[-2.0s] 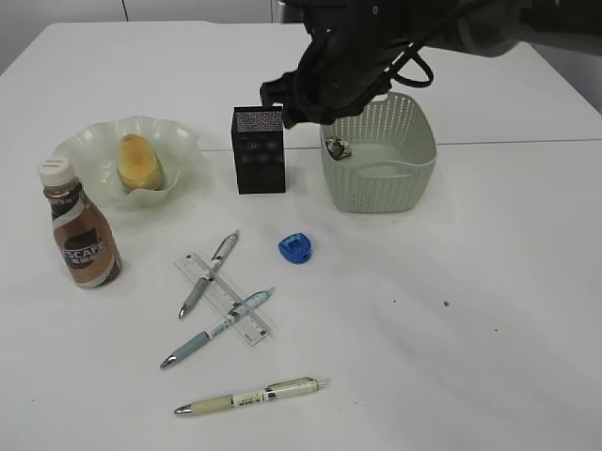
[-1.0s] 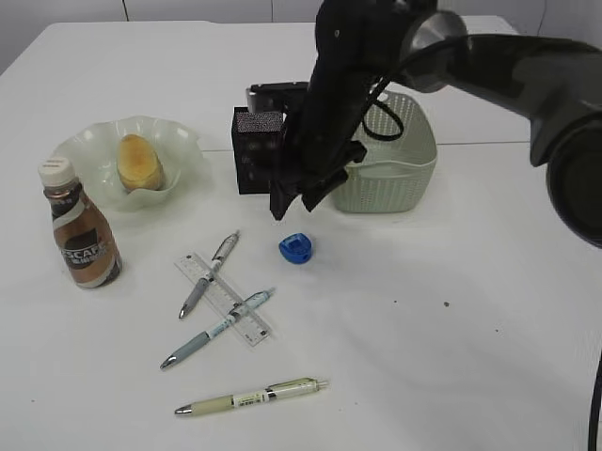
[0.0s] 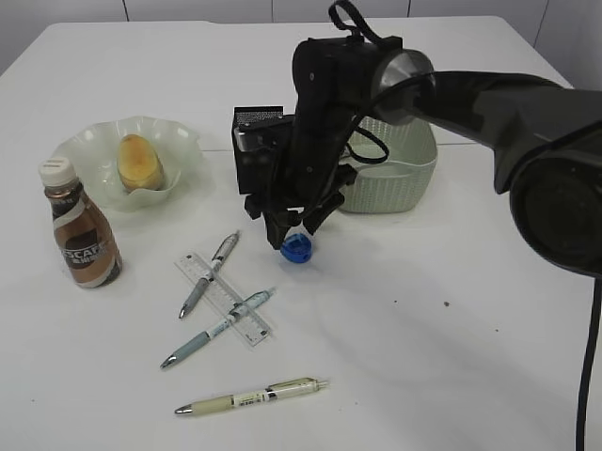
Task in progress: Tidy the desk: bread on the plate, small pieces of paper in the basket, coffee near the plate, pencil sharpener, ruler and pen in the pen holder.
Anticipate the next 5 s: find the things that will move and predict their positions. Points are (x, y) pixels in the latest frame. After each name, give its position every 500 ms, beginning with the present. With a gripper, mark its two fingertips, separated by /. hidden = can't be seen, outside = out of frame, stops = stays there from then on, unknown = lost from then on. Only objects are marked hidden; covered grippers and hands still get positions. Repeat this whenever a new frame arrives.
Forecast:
blue pencil sharpener: (295, 248) (295, 248) (295, 248) (295, 248) (295, 248) (297, 248) (304, 243) (308, 214) (298, 174) (285, 133) (272, 93)
robot's right gripper: (274, 243)/(304, 230) (279, 252)/(309, 239) (281, 259)/(310, 245) (278, 258)/(307, 244) (277, 257)/(306, 244) (281, 255)/(302, 245) (285, 254)/(304, 244) (293, 216)/(311, 205) (274, 195)/(292, 187) (263, 140)/(282, 133) (260, 88)/(280, 81)

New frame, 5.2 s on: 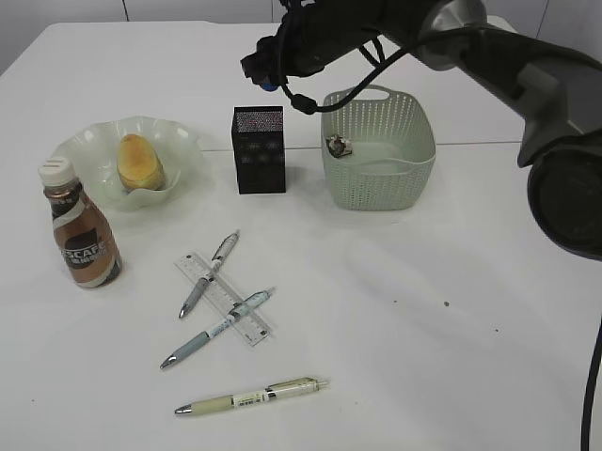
blue pencil sharpener: (268, 80) (260, 96) (257, 102) (257, 103) (256, 103) hidden hidden hidden hidden hidden hidden
robot's right gripper: (256, 77)/(276, 71) (247, 87)/(267, 83) (246, 101)/(266, 97) (246, 99)/(265, 96) (244, 98)/(265, 95) (242, 98)/(265, 95) (240, 108)/(266, 105) (256, 86)/(281, 84) (259, 77)/(286, 81) (264, 105)/(295, 102) (281, 225)/(313, 212)

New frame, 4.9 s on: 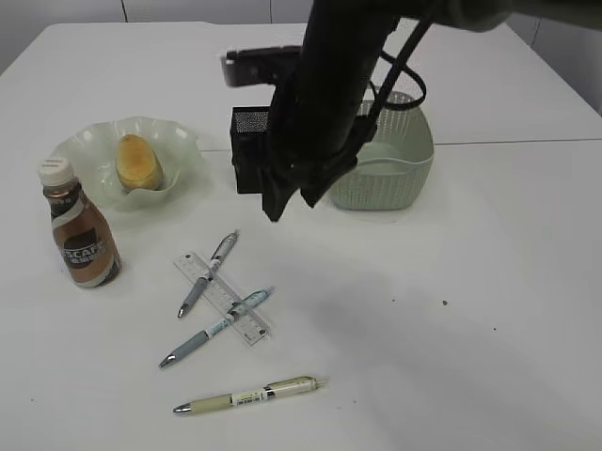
clear plastic ruler: (223, 298) (223, 298) (223, 298) (223, 298) (223, 298) (223, 298) (223, 298) (223, 298) (223, 298) (219, 291) (212, 275)
robot's right gripper: (273, 212)/(305, 200) (275, 240)/(306, 224) (206, 275)/(240, 258) (217, 289)/(249, 270) (194, 264)/(229, 245) (176, 267)/(209, 246) (191, 283)/(222, 261) (194, 293)/(224, 270) (202, 313)/(231, 290) (207, 310)/(226, 295) (200, 285)/(219, 271)

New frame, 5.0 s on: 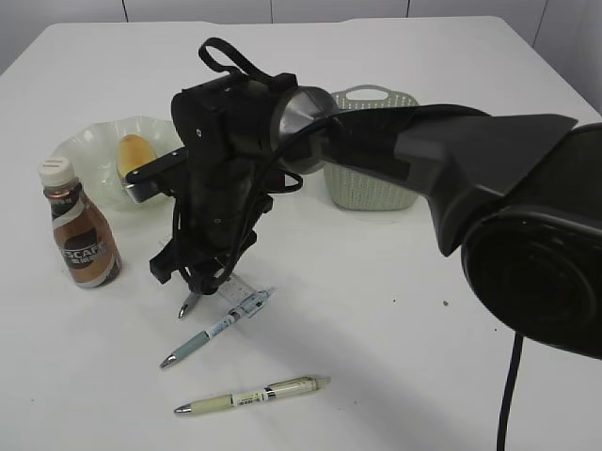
clear plastic ruler: (212, 275) (208, 259) (224, 234) (248, 202) (304, 132) (320, 66) (291, 46) (270, 35) (264, 47) (262, 59) (262, 61)
robot's right gripper: (200, 285)/(219, 271) (196, 273)/(217, 261) (206, 240)/(229, 228) (226, 222)/(247, 207) (323, 165)/(343, 153) (298, 60)/(319, 49) (272, 55)/(292, 49) (253, 38)/(273, 34) (251, 52)/(270, 49) (248, 47)/(267, 44) (251, 61)/(270, 57)

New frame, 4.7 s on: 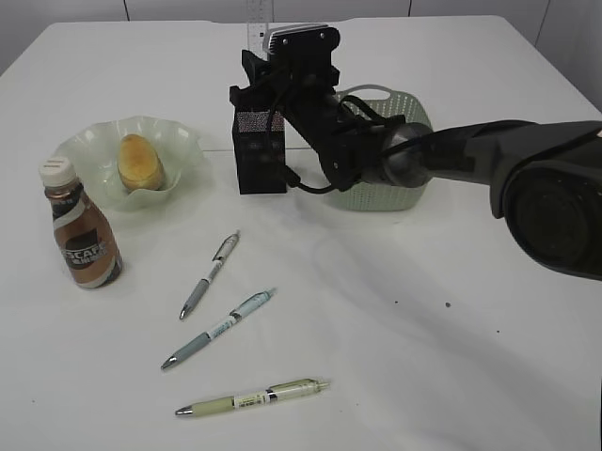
clear plastic ruler: (261, 62) (263, 60) (261, 67) (259, 73) (253, 108) (249, 133) stops
robot's left gripper: outside outside outside outside outside outside outside outside outside outside (69, 177)/(85, 190)
robot's right gripper: (247, 58)/(266, 55) (253, 64)/(271, 60) (250, 71)/(268, 66) (248, 76)/(268, 71) (247, 81)/(271, 75) (247, 84)/(271, 79) (254, 56)/(277, 53) (292, 33)/(319, 32) (338, 103)/(368, 99) (355, 84)/(387, 80) (442, 96)/(478, 89)

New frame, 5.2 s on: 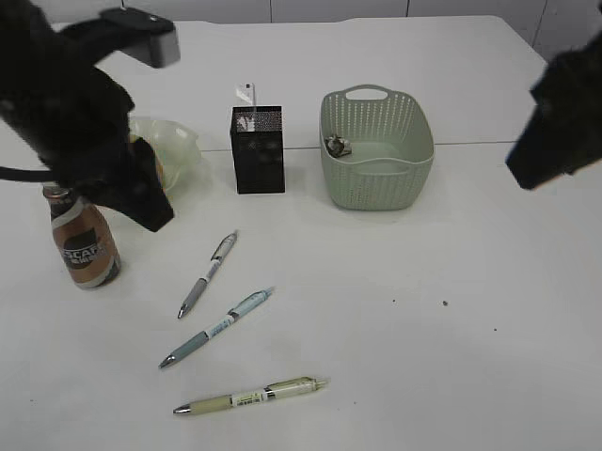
light blue pen: (217, 328) (217, 328) (217, 328) (217, 328) (216, 326) (222, 327) (238, 304) (239, 196) (242, 83) (264, 57) (257, 89)
robot's left gripper: (144, 206)/(159, 220) (214, 262)/(227, 275) (220, 317)/(233, 331) (219, 313)/(231, 328) (218, 318)/(230, 332) (223, 324)/(226, 327) (254, 294)/(258, 297) (239, 207)/(244, 209) (255, 68)/(261, 69) (267, 42)/(272, 43) (263, 77)/(268, 77)
robot's right gripper: (518, 169)/(554, 156) outside outside outside outside outside outside outside outside outside outside

